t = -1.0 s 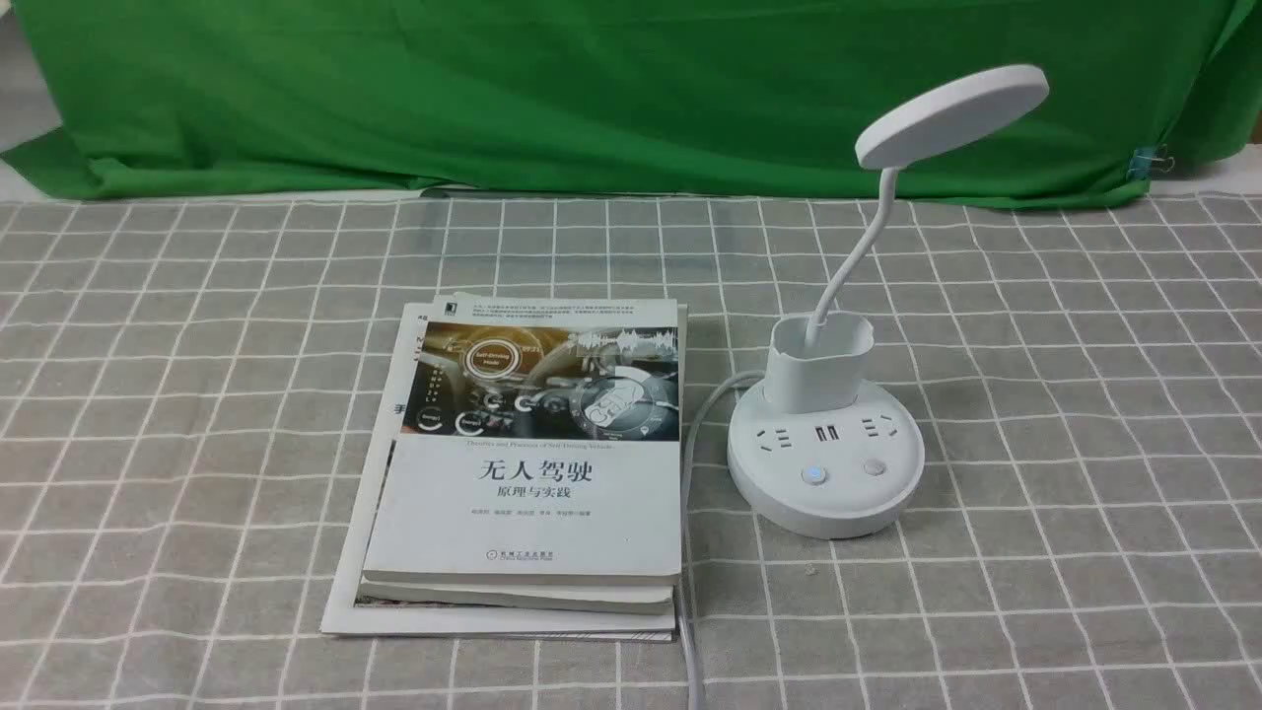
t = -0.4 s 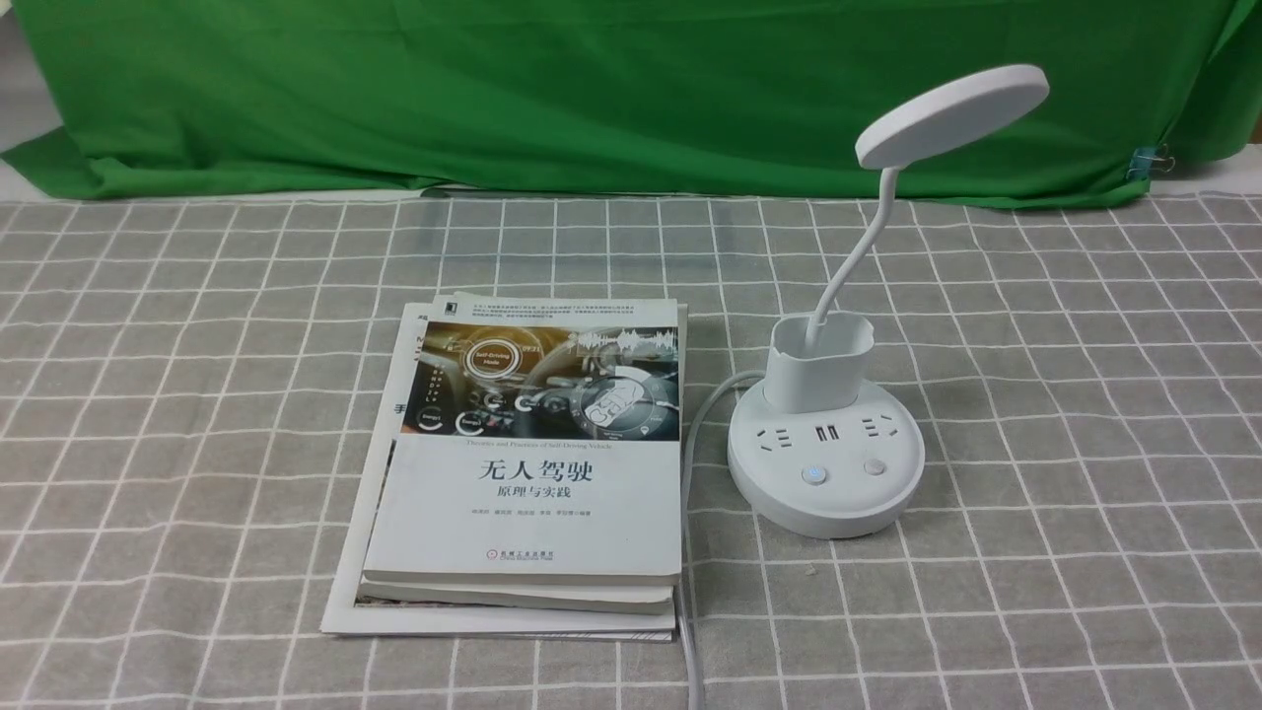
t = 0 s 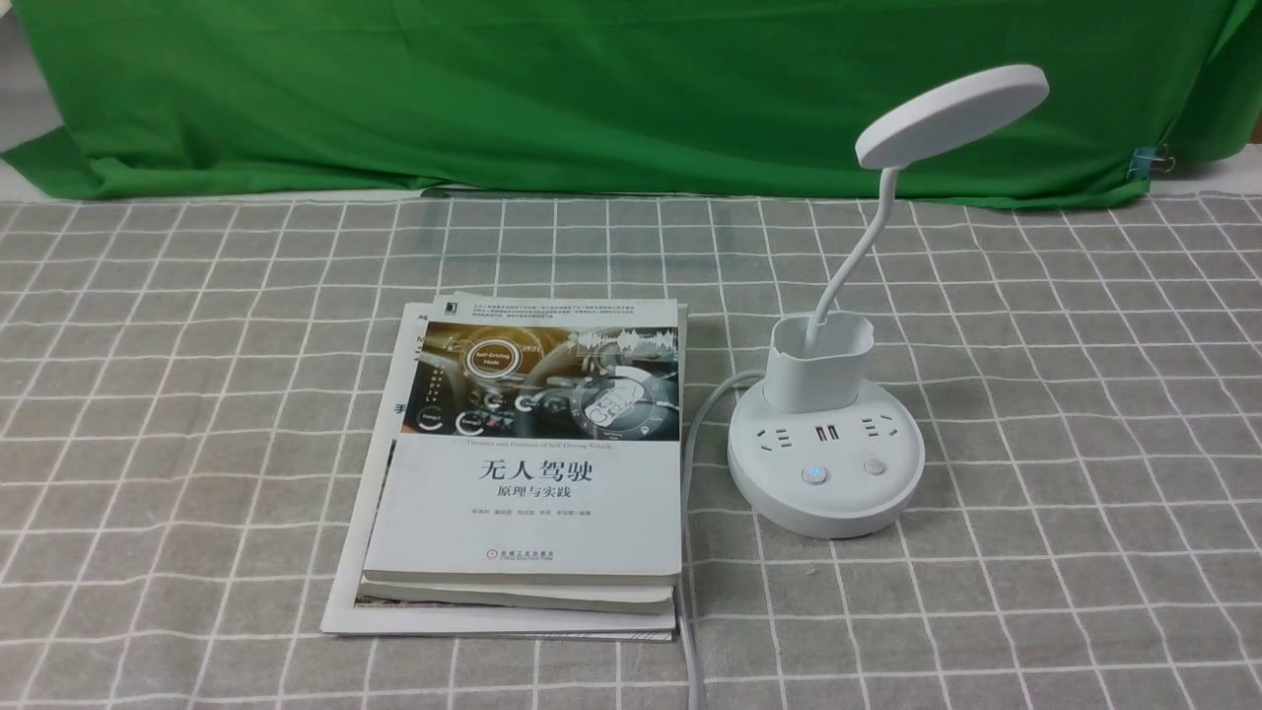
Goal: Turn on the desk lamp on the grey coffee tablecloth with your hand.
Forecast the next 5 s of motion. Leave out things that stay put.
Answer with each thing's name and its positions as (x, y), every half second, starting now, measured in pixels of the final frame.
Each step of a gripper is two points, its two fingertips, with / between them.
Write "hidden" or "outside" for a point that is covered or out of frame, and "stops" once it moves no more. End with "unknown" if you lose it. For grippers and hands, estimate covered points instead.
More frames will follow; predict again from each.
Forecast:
robot's right gripper: outside outside outside (1014, 463)/(1019, 461) (890, 451)/(894, 449) (868, 465)/(871, 463) (878, 439)/(881, 437) (1007, 472)/(1012, 470) (1153, 478)/(1163, 474) outside outside

